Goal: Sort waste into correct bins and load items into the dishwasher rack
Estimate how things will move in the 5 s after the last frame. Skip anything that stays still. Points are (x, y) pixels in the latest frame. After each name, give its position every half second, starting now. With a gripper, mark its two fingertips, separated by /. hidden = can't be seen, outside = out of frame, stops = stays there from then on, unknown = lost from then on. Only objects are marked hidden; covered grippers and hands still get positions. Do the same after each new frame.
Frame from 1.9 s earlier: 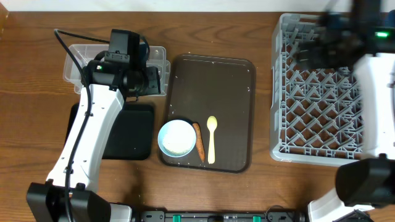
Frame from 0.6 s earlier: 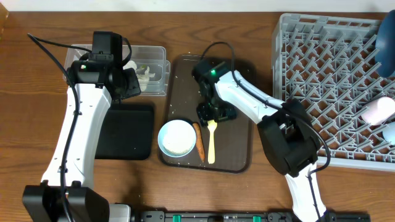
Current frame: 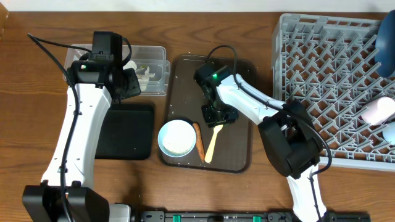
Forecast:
yellow plastic spoon: (214, 140) (218, 133) hidden hidden (221, 86) (221, 86) (221, 86) (222, 87) (229, 89) (266, 86) (286, 91)
right gripper: (215, 125)/(223, 125) (213, 122)/(220, 121) (218, 114)/(225, 112) (219, 99)/(226, 97) (218, 89)/(225, 87) (218, 89)/(225, 87) (218, 88)/(225, 86) (218, 88)/(225, 86) (226, 89)/(233, 87) (263, 81)/(270, 80) (282, 84)/(290, 82)

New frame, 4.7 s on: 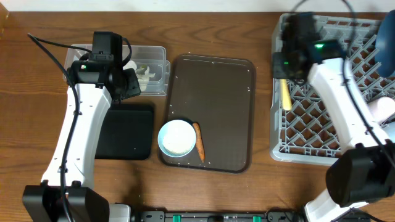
yellow plastic spoon: (284, 84) (287, 95) (289, 106) (287, 112) (285, 116) stops
light blue bowl: (177, 138) (177, 138) (177, 138) (177, 138) (177, 138) (177, 138) (177, 138) (177, 138) (177, 132) (167, 121) (142, 114)
orange carrot: (199, 142) (199, 142) (199, 142) (199, 142) (199, 142) (199, 142) (199, 142) (199, 142) (199, 141) (203, 141) (208, 140)
white rice: (177, 140) (177, 140) (177, 140) (177, 140) (177, 140) (177, 140) (177, 140) (177, 140) (177, 134) (167, 124) (139, 118)
left gripper: (110, 91)/(136, 85) (110, 91)/(136, 85) (110, 91)/(136, 85) (111, 92)/(138, 85) (127, 96)/(153, 91) (164, 122)/(187, 123) (181, 135)/(202, 140) (186, 137)/(202, 141) (189, 132)/(199, 135) (181, 121)/(187, 122) (149, 109)/(153, 108)
right gripper: (281, 77)/(288, 76) (284, 88)/(291, 87) (285, 96)/(295, 95) (283, 90)/(302, 90) (287, 81)/(313, 82) (291, 78)/(318, 80) stops

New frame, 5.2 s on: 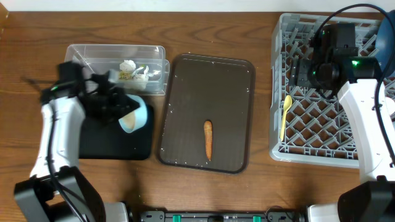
light blue bowl: (131, 113) (122, 108) (123, 110) (122, 110) (119, 108) (118, 108) (144, 97) (177, 89) (207, 89) stops
white rice: (127, 117) (119, 131) (120, 134) stops
left gripper: (133, 107)/(136, 103) (116, 105)/(119, 102) (113, 105)/(116, 101) (111, 105)/(114, 100) (110, 103)/(113, 99) (109, 104)/(112, 99) (143, 96)/(146, 91) (181, 95)/(184, 91) (211, 101)/(215, 99) (206, 104)/(217, 96) (142, 116)/(165, 118)
right gripper: (292, 78)/(318, 80) (292, 78)/(318, 80) (292, 78)/(318, 80) (292, 78)/(318, 80) (292, 78)/(318, 80) (292, 78)/(318, 80) (292, 78)/(318, 80) (292, 77)/(318, 79) (292, 76)/(318, 78) (266, 64)/(293, 66) (226, 84)/(246, 80)

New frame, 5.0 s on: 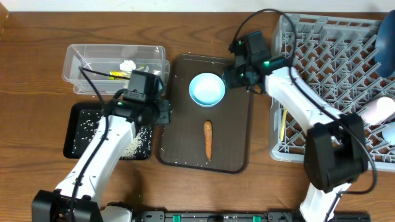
light blue bowl: (207, 89) (211, 89) (240, 64) hidden hidden hidden (332, 60) (321, 69) (309, 77) stops
left gripper: (142, 116)/(165, 118) (140, 115)/(162, 117) (140, 114)/(162, 116) (140, 114)/(162, 116) (140, 114)/(162, 115) (140, 114)/(162, 115) (141, 114)/(163, 116) (142, 115)/(165, 117) (144, 116)/(167, 118) (176, 126)/(196, 131) (197, 132)/(213, 138)
right gripper: (226, 84)/(246, 80) (224, 88)/(231, 87) (254, 65)/(261, 64) (298, 54)/(305, 54) (322, 60)/(329, 61) (311, 62)/(322, 63) (295, 65)/(314, 66) (290, 68)/(313, 69) (286, 71)/(312, 73) (283, 71)/(309, 72) (281, 71)/(308, 72)

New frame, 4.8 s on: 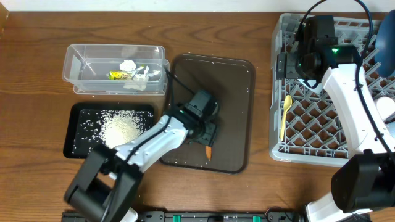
orange carrot: (208, 140) (208, 140) (206, 140) (160, 122) (121, 122) (116, 126) (117, 128) hidden hidden (117, 128) (117, 128)
left gripper: (196, 131)/(214, 138) (200, 133)/(213, 137) (202, 134)/(211, 137) (155, 116)/(165, 117) (115, 121)/(123, 117) (110, 126)/(118, 121) (114, 122)/(132, 114) (119, 131)/(144, 124) (112, 135)/(136, 122) (109, 137)/(135, 125) (109, 137)/(135, 125)
right gripper: (281, 70)/(308, 72) (281, 71)/(308, 73) (281, 72)/(308, 74) (281, 72)/(308, 74) (281, 72)/(308, 74) (281, 72)/(308, 74) (287, 68)/(315, 73) (303, 79)/(331, 86) (312, 100)/(340, 107) (316, 130)/(344, 136) (310, 144)/(339, 151)

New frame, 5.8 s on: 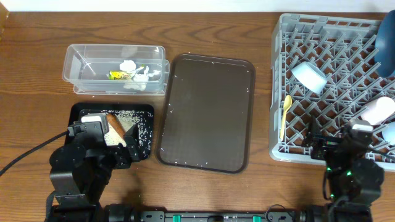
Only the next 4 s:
left gripper: (109, 137)/(135, 125) (109, 137)/(135, 125) (109, 137)/(135, 125) (109, 137)/(135, 125) (108, 138)/(136, 127) (92, 131)/(136, 127) (94, 126)/(133, 123) stops
right gripper: (312, 118)/(344, 126) (302, 121)/(339, 123) (298, 126)/(335, 126) stops

